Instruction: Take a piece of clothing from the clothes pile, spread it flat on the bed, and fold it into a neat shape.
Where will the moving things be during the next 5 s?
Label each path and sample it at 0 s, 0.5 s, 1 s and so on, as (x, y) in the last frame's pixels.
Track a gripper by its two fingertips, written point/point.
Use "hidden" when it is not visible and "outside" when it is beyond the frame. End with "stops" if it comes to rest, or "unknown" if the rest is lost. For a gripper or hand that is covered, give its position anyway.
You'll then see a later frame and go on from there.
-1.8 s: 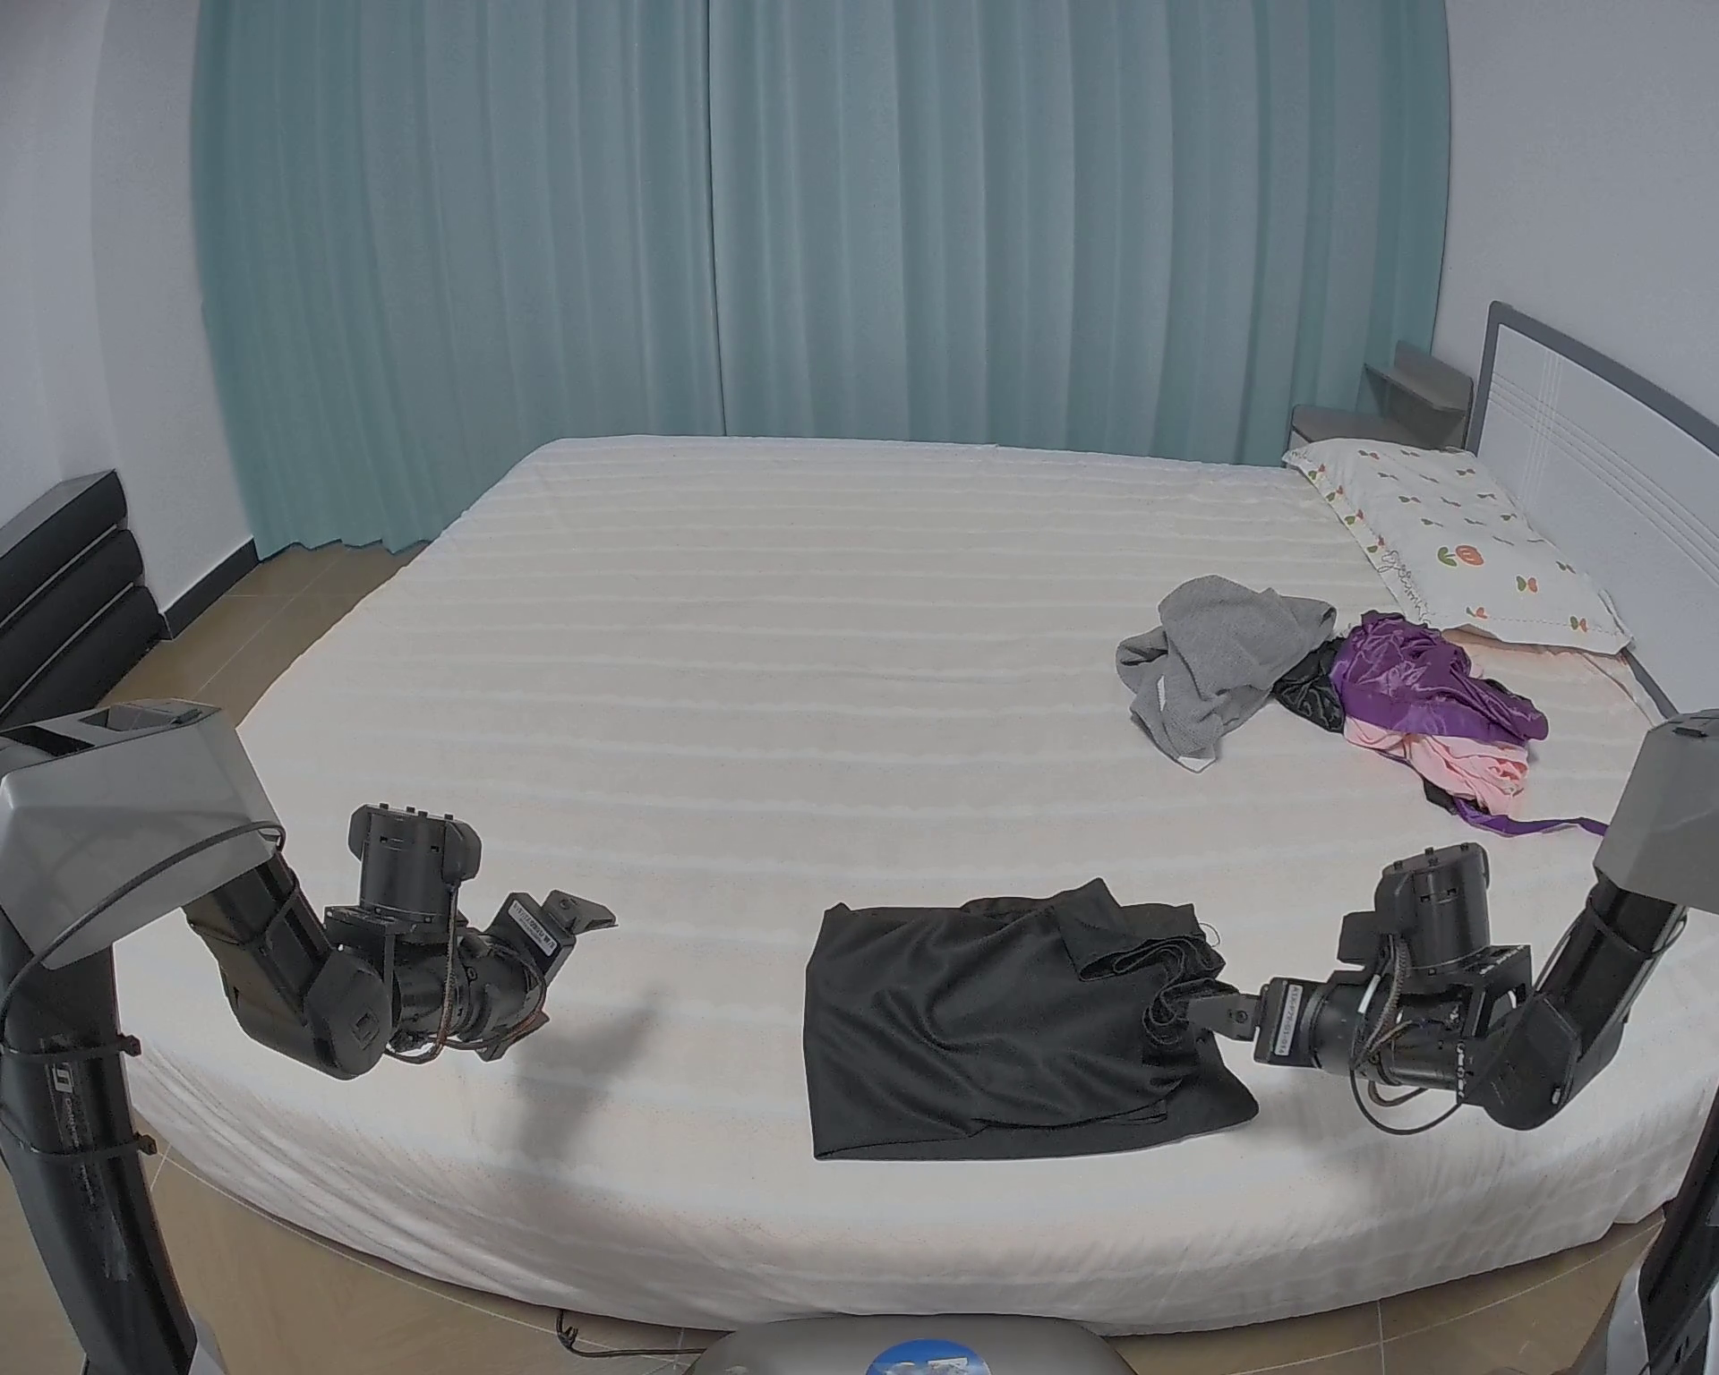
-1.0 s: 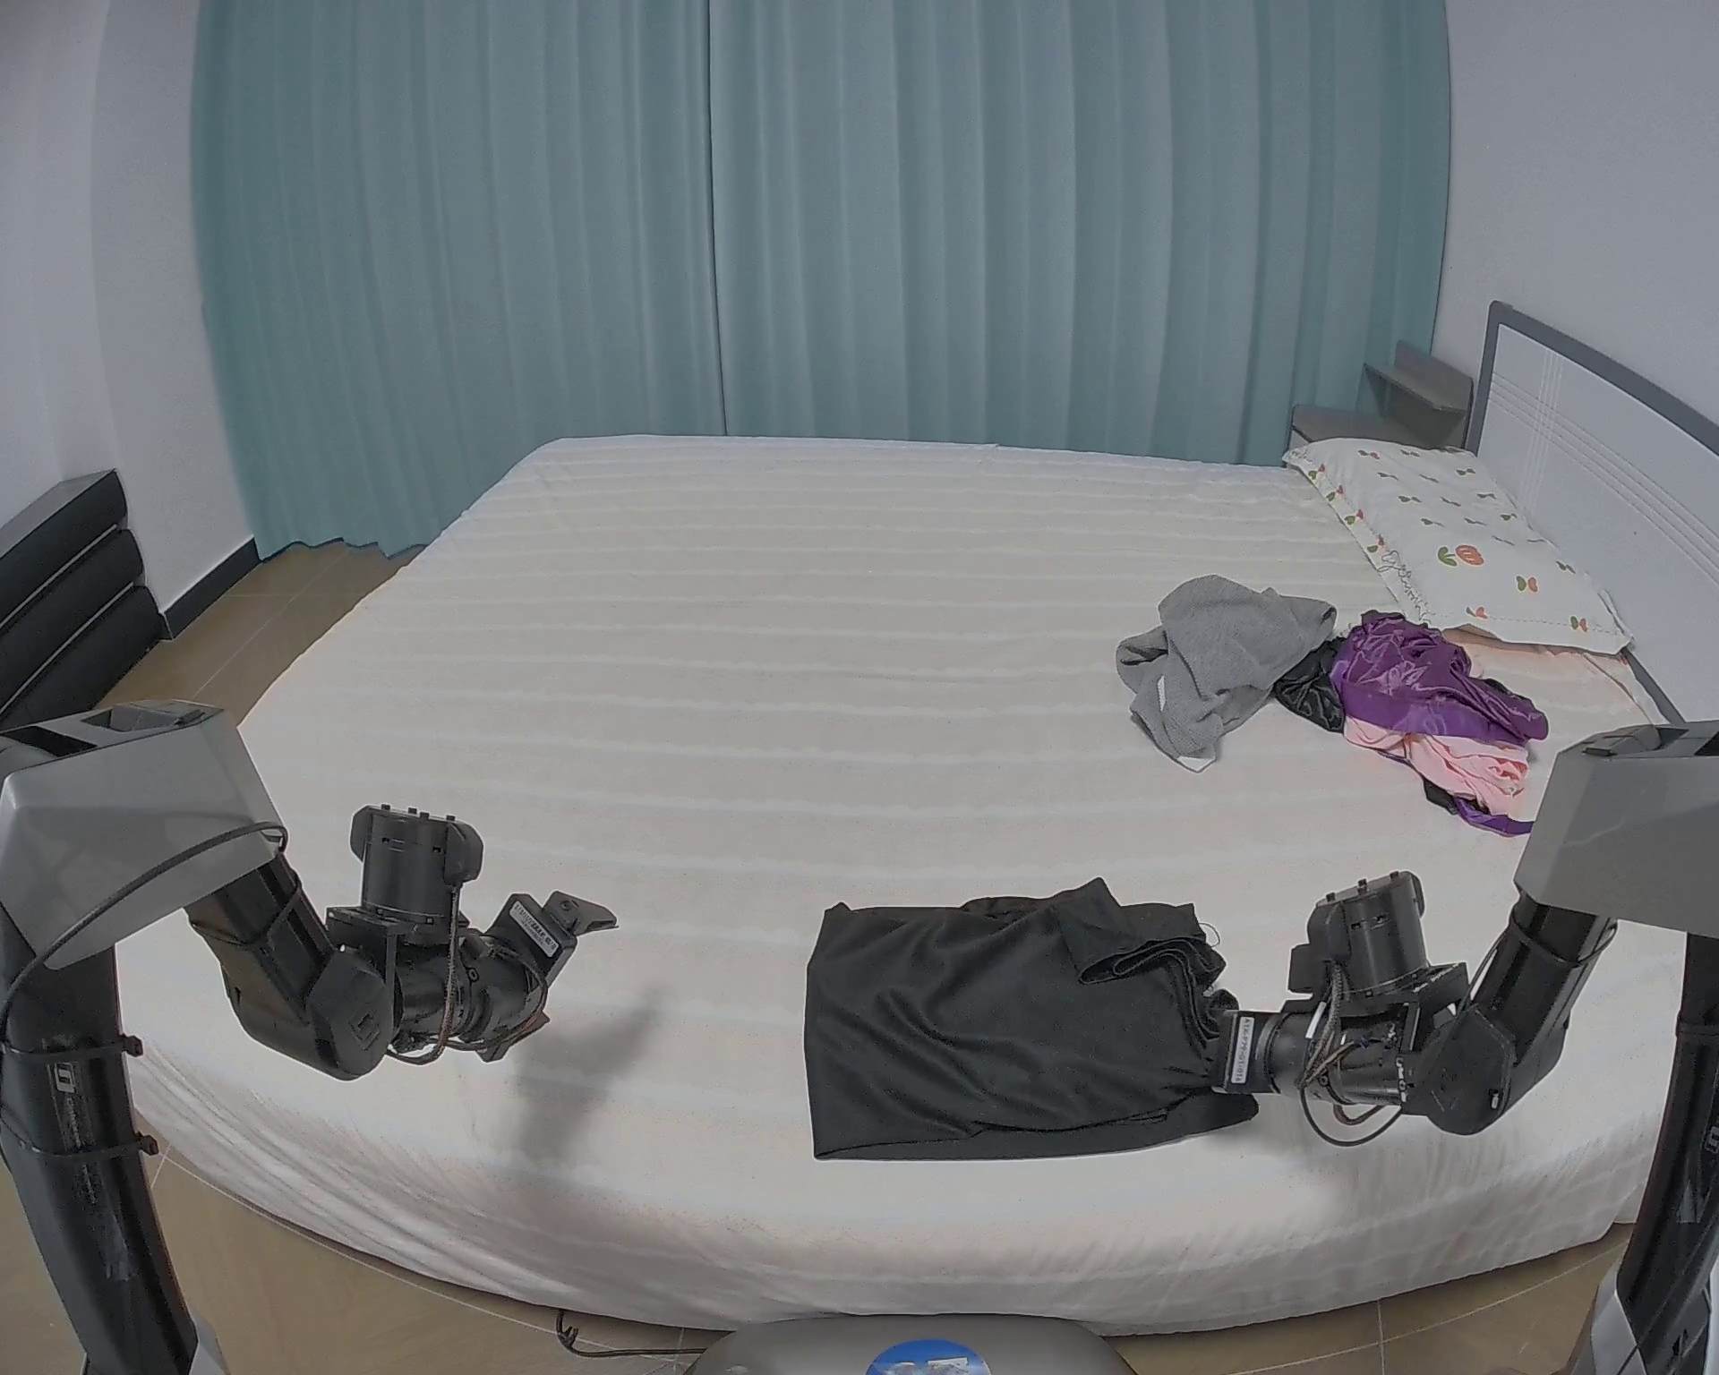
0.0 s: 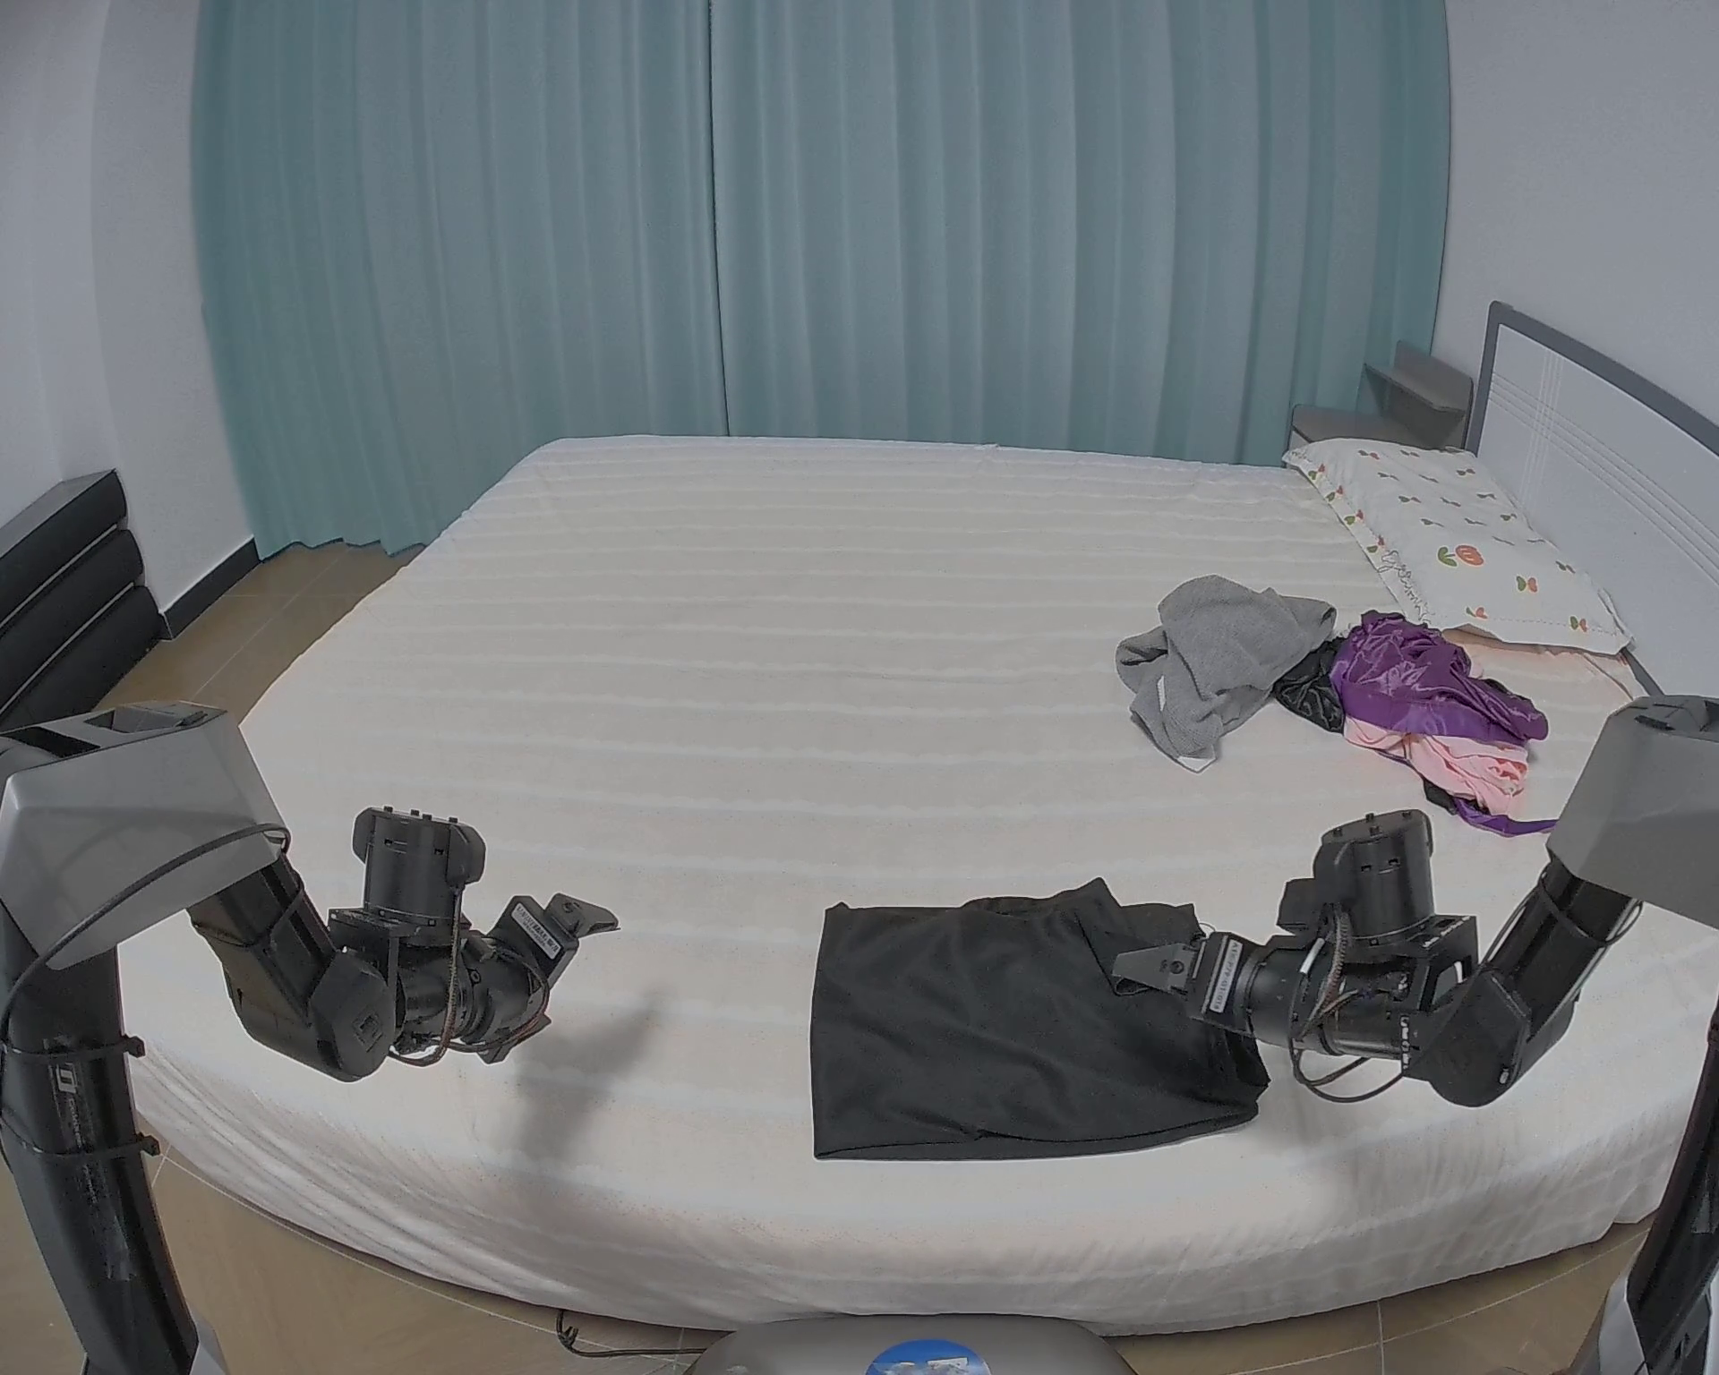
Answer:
robot's right gripper: (1122, 967)/(1217, 1002) (1019, 950)/(1110, 992) (1105, 860)/(1185, 913) (1131, 846)/(1204, 897) (1169, 896)/(1177, 901) (1198, 895)/(1203, 898) (1176, 885)/(1247, 934) (1207, 1016)/(1278, 1055) (1258, 1069)/(1262, 1072) (1278, 1075)/(1284, 1077) (1229, 976)/(1298, 1009)

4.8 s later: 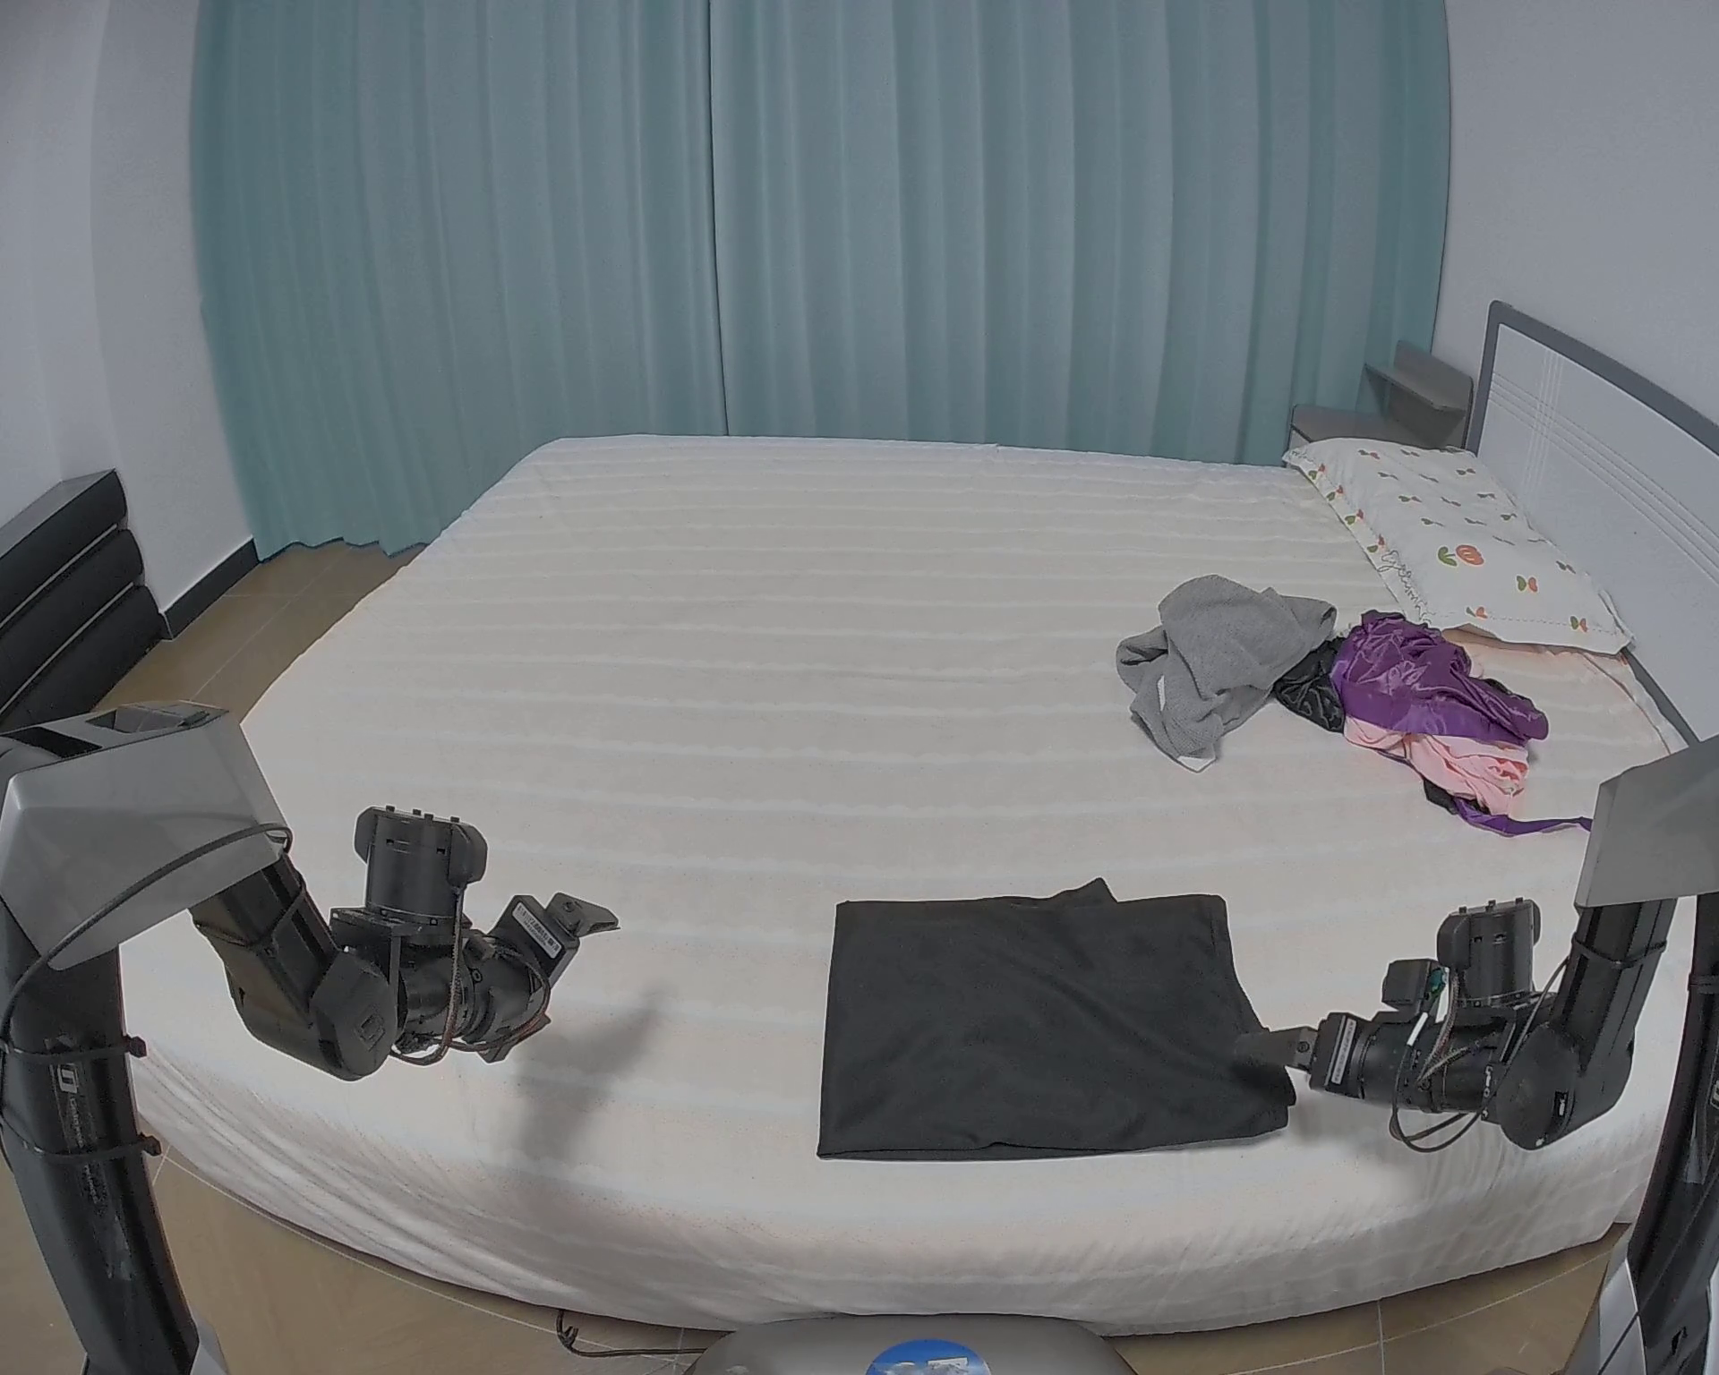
black garment: (1042, 1026) (1043, 1026) (1044, 1026) (1047, 1024) (1050, 1021) (1050, 1021) (1050, 1021) (1050, 1021) (1053, 1023) (1053, 1023) (1007, 1029)
robot's left gripper: (546, 1017)/(612, 925) (546, 1018)/(612, 926) (545, 1019)/(611, 927) (545, 1019)/(611, 926) (545, 1019)/(611, 926) (545, 1018)/(611, 926) (545, 1019)/(611, 926) (545, 1019)/(611, 926) (545, 1017)/(611, 925) (545, 1017)/(610, 924) (566, 1041)/(637, 950)
robot's right gripper: (1242, 1045)/(1312, 1067) (1192, 898)/(1259, 938) (1173, 898)/(1197, 914) (1199, 893)/(1203, 895) (1205, 885)/(1209, 888) (1180, 878)/(1238, 922) (1217, 1012)/(1284, 1052) (1278, 1084)/(1282, 1086) (1287, 1085)/(1293, 1087) (1277, 1017)/(1343, 1055) (1300, 940)/(1350, 1003)

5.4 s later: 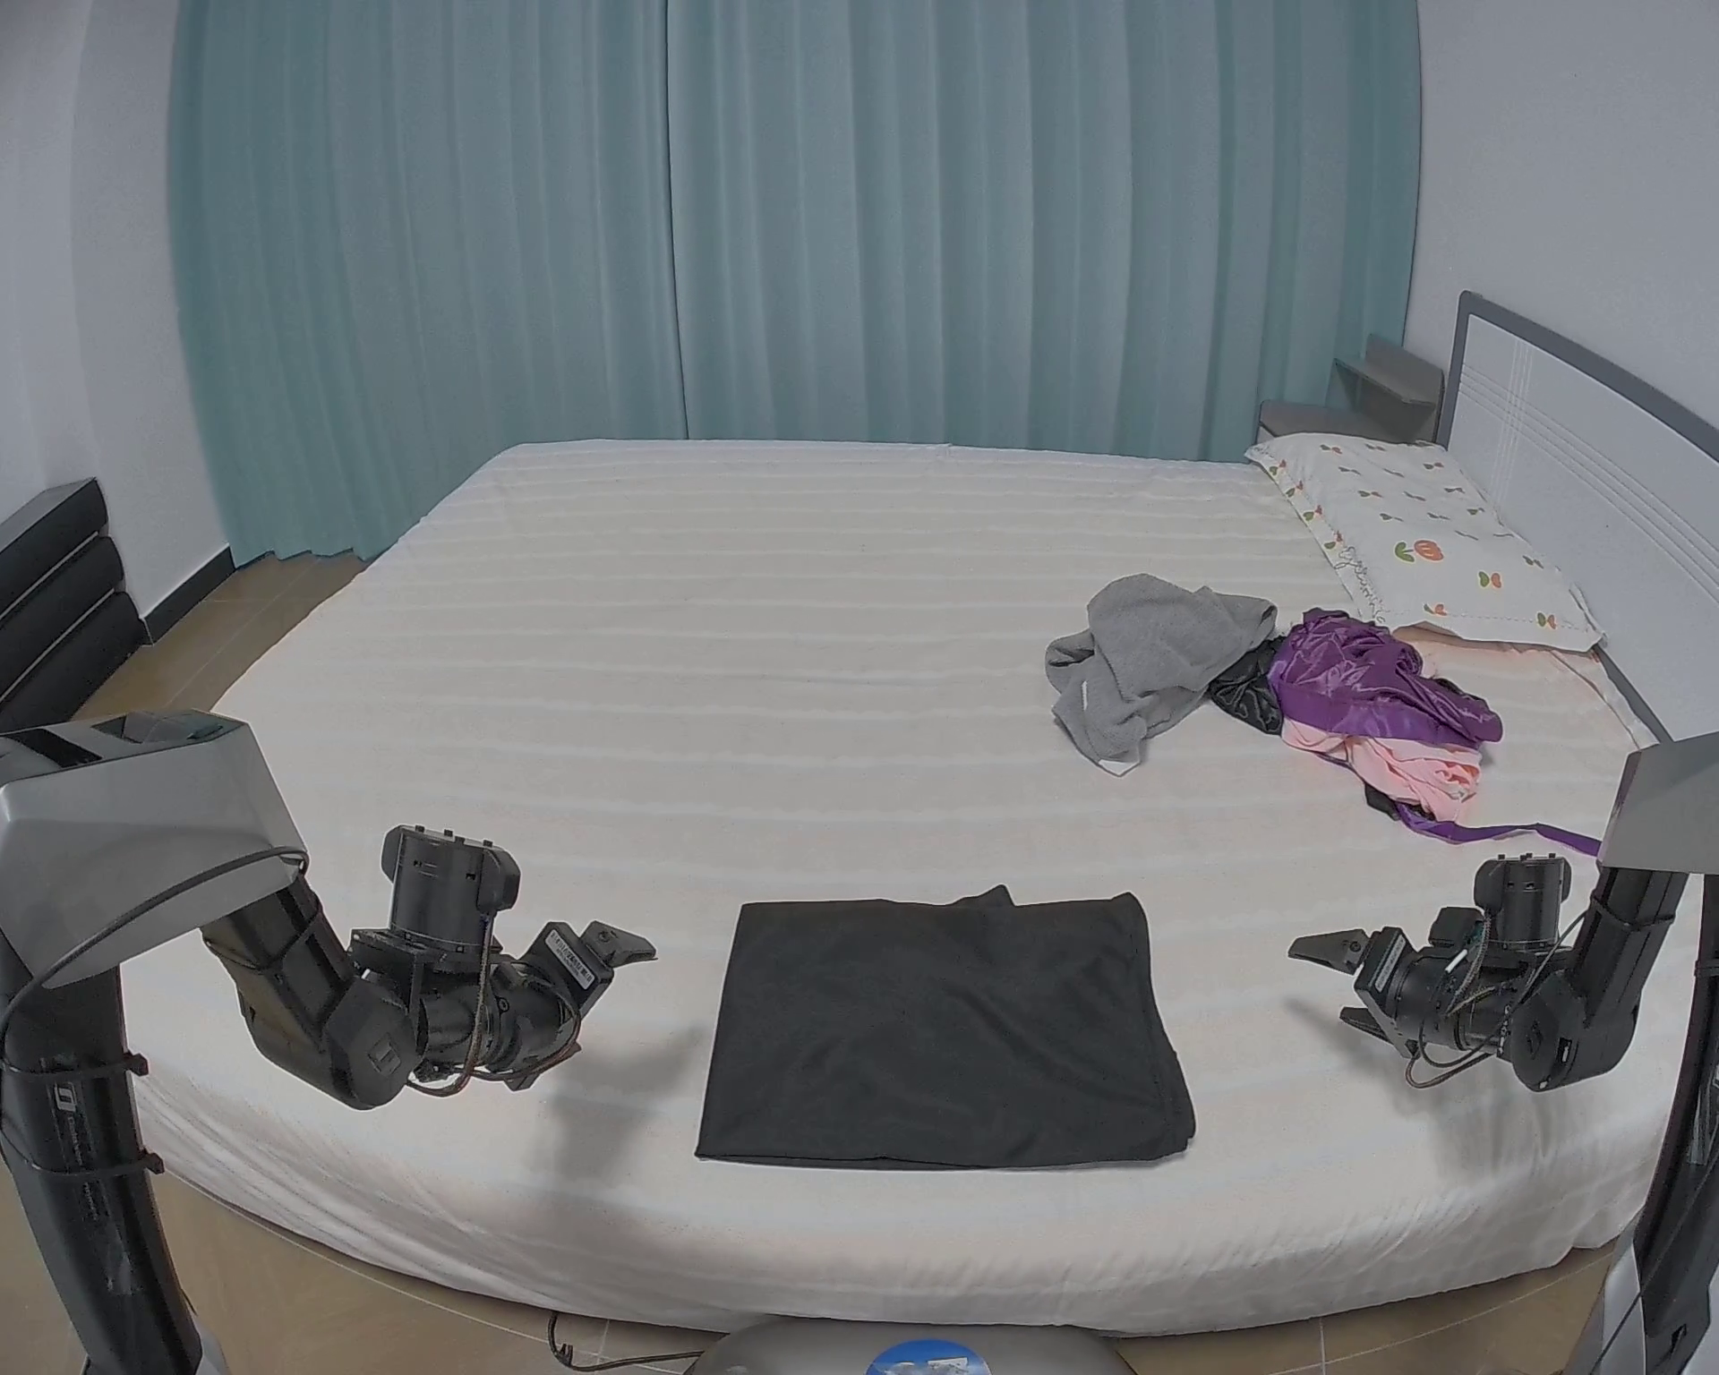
black garment: (943, 1034) (921, 1042) (908, 1047) (908, 1047) (906, 1046) (902, 1041) (900, 1038) (898, 1015) (892, 1004) (887, 1004) (861, 1003)
robot's left gripper: (572, 1043)/(643, 953) (594, 1025)/(679, 951) (642, 1014)/(741, 971) (667, 1024)/(767, 985) (711, 1007)/(717, 1004) (706, 1016)/(712, 1013) (698, 1011)/(704, 1008) (698, 992)/(704, 988) (689, 976)/(695, 972) (670, 966)/(676, 962) (647, 955)/(652, 951)

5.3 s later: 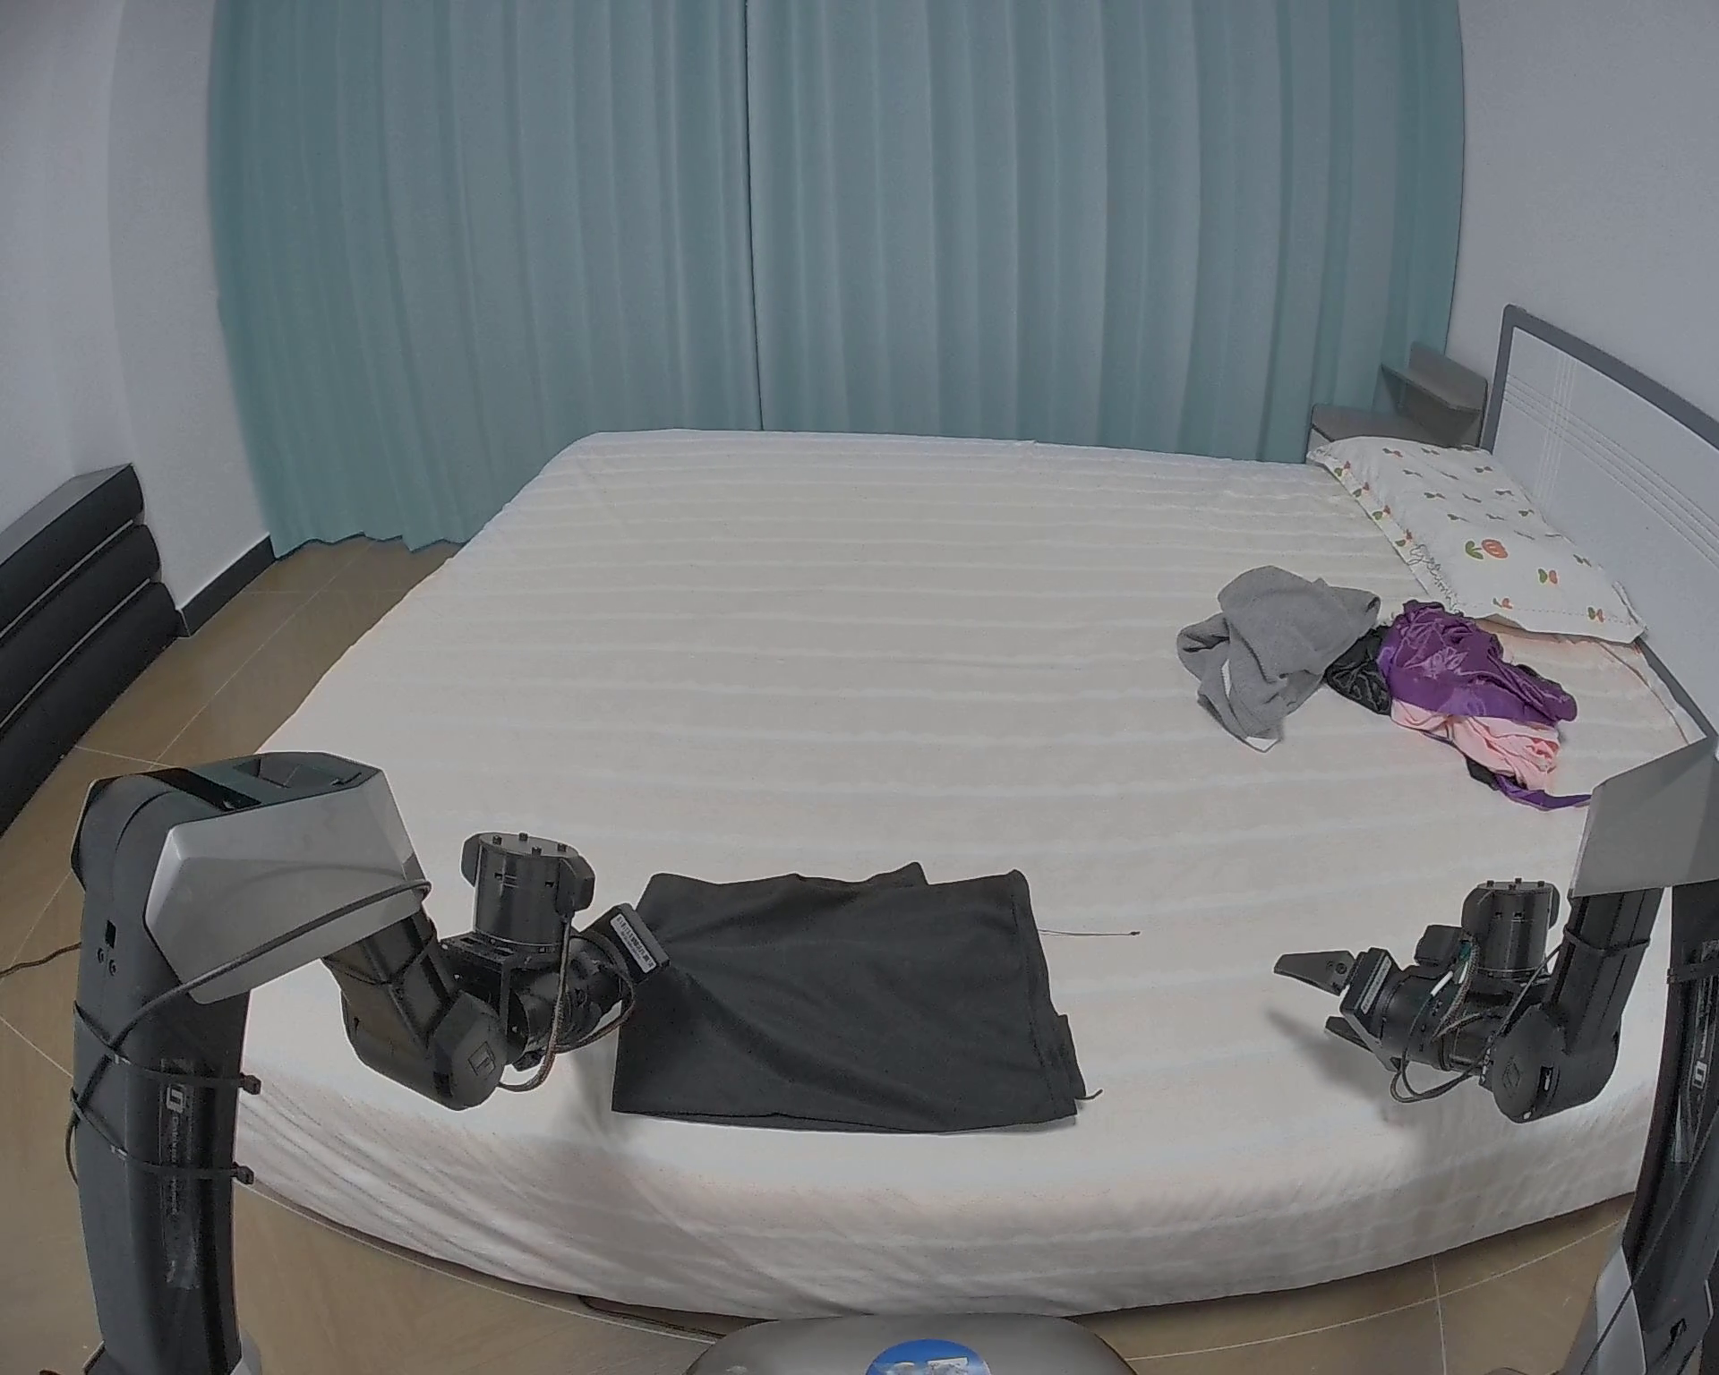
robot's left gripper: (634, 954)/(639, 950) (632, 950)/(638, 947) (641, 946)/(646, 942) (638, 958)/(651, 948) (596, 993)/(676, 923) (542, 962)/(609, 875) (435, 864)/(503, 763) (221, 814)/(301, 721) outside/(44, 870) outside outside
robot's right gripper: (1279, 966)/(1329, 1023) (1278, 966)/(1328, 1023) (1274, 969)/(1324, 1025) (1273, 970)/(1324, 1026) (1272, 970)/(1324, 1026) (1299, 919)/(1344, 983) (1397, 857)/(1438, 925) (1506, 940)/(1558, 953) (1551, 1157)/(1618, 1072) (1703, 1102)/outside (1688, 1111)/outside

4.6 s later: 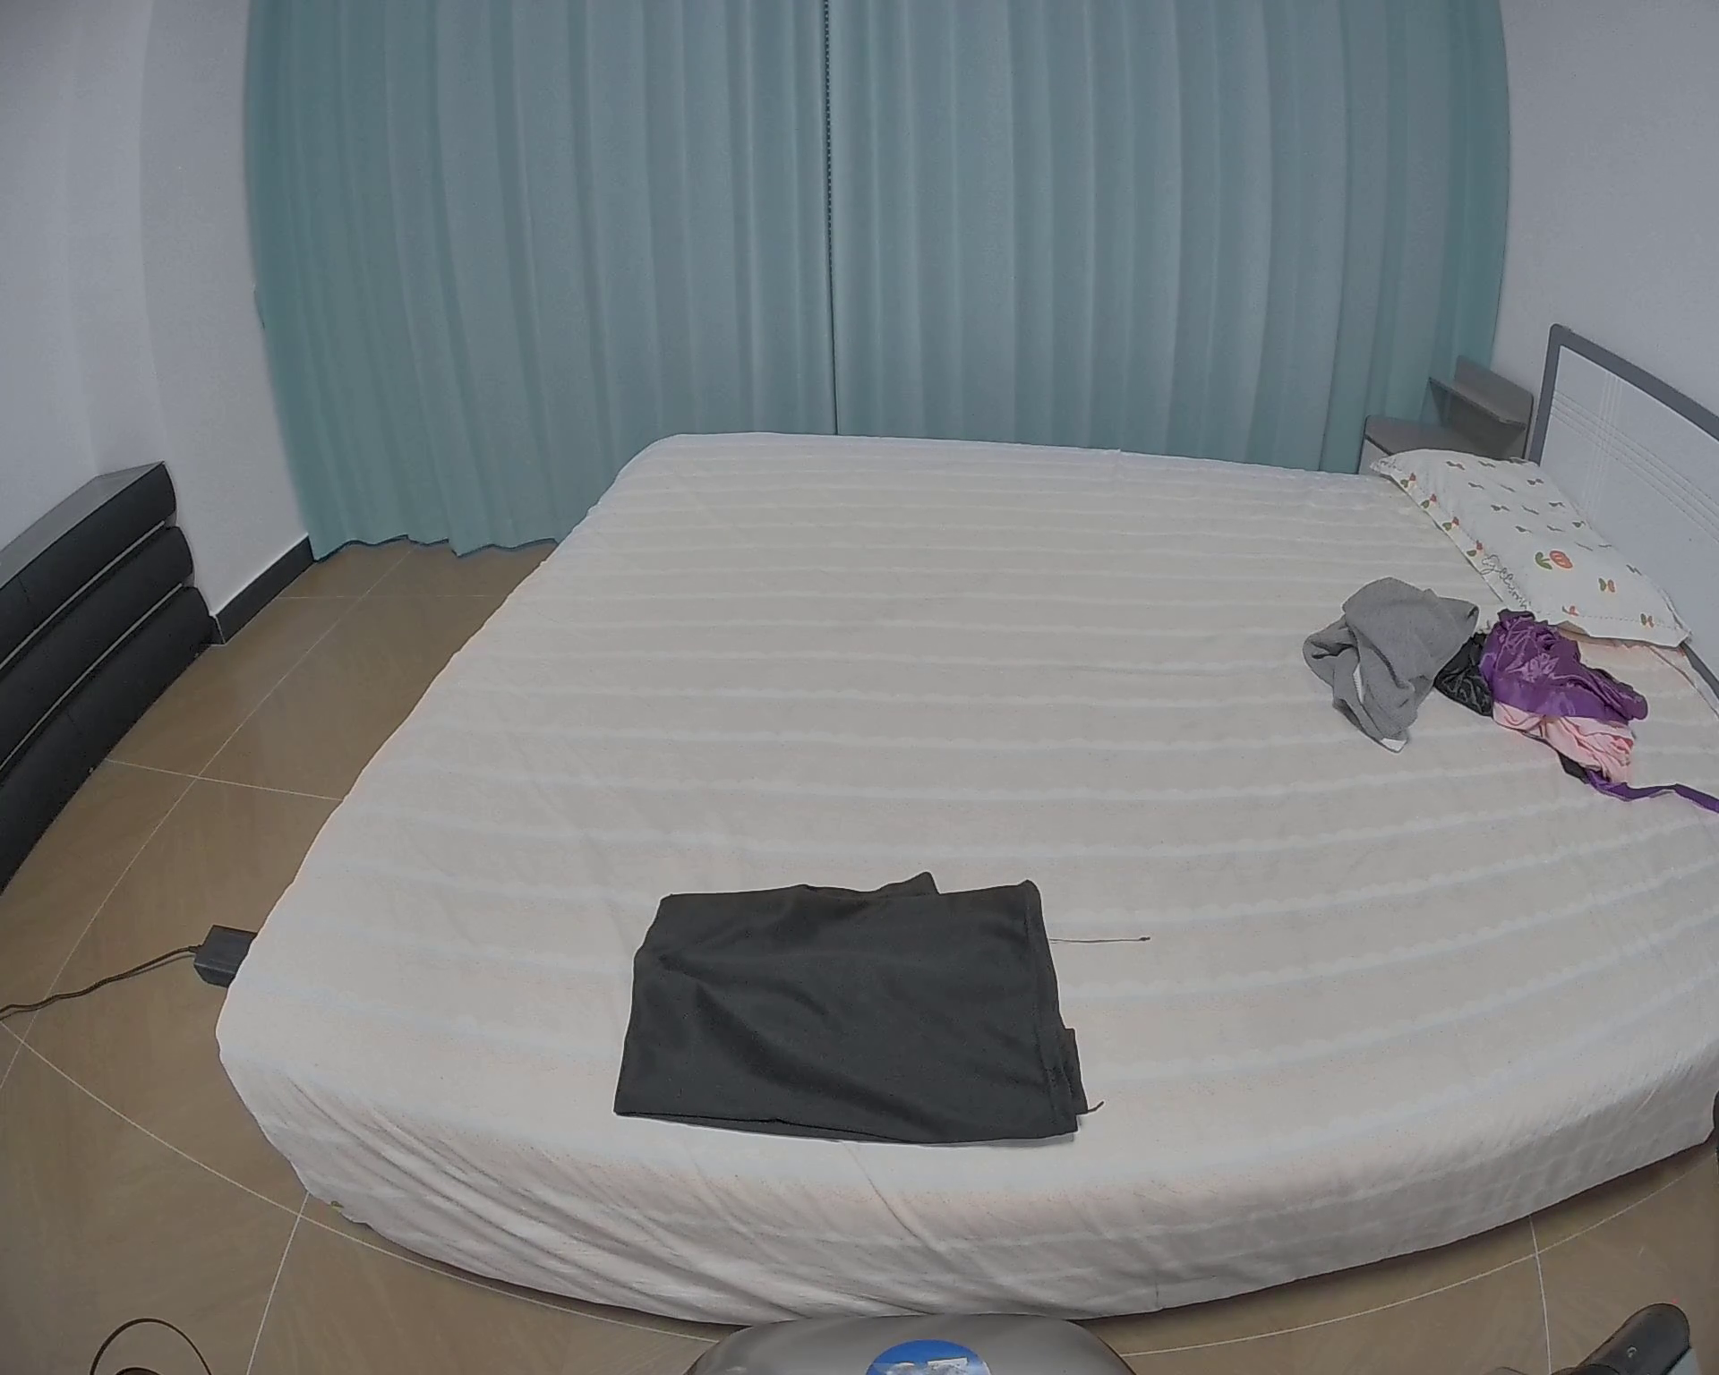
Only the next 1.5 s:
robot's left gripper: outside outside outside/(74, 1105) (70, 1138)/(184, 1195)
robot's right gripper: outside (1702, 1086)/outside (1653, 1116)/outside (1612, 1158)/(1704, 1093)

